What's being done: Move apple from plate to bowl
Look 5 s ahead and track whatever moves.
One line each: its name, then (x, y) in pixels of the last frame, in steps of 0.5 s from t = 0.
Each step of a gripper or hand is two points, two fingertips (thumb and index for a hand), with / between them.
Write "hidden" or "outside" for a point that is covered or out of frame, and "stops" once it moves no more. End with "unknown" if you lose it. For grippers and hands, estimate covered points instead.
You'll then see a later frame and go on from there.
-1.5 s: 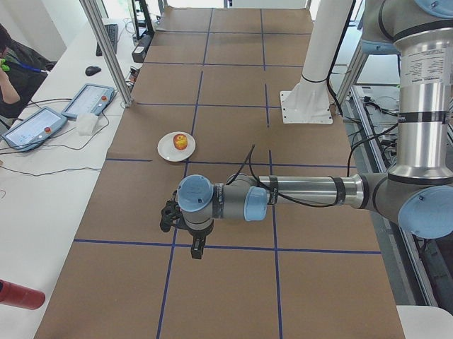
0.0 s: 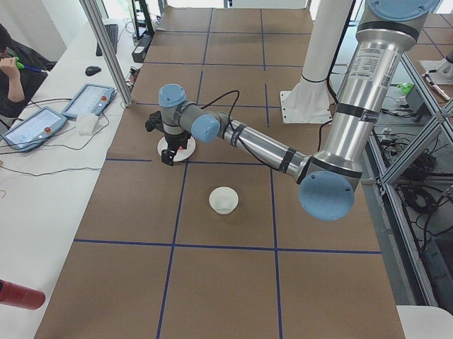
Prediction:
red-yellow apple: (180, 142) (180, 142) (180, 142) (180, 142) (180, 142) (180, 142) (180, 142) (176, 138) (195, 162) (216, 187) (218, 194)
human hand: (13, 59)/(18, 59) (28, 62)/(31, 63) (41, 64)/(44, 66) (42, 66)/(46, 68) stops
robot's left gripper: (171, 165)/(184, 150) (177, 149)/(184, 135) (174, 140)/(178, 126) (174, 143)/(176, 129) (177, 147)/(179, 134) (180, 148)/(183, 135) (179, 149)/(182, 138) (175, 145)/(177, 134) (194, 164)/(197, 152) (215, 195)/(217, 181) (218, 204)/(220, 190)

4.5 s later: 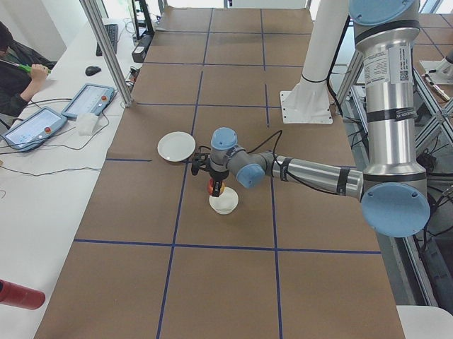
red-yellow apple: (216, 187) (218, 193) (220, 199) (221, 200) (222, 201) (222, 201) hidden hidden hidden hidden hidden
robot's left gripper: (214, 194)/(217, 181) (218, 203)/(220, 190) (218, 205)/(221, 188) (219, 198)/(222, 180) (189, 189)/(197, 171) (180, 207)/(193, 187) (197, 243)/(206, 218) (201, 262)/(208, 235) (201, 273)/(207, 245) (202, 271)/(206, 243) (203, 267)/(206, 239)

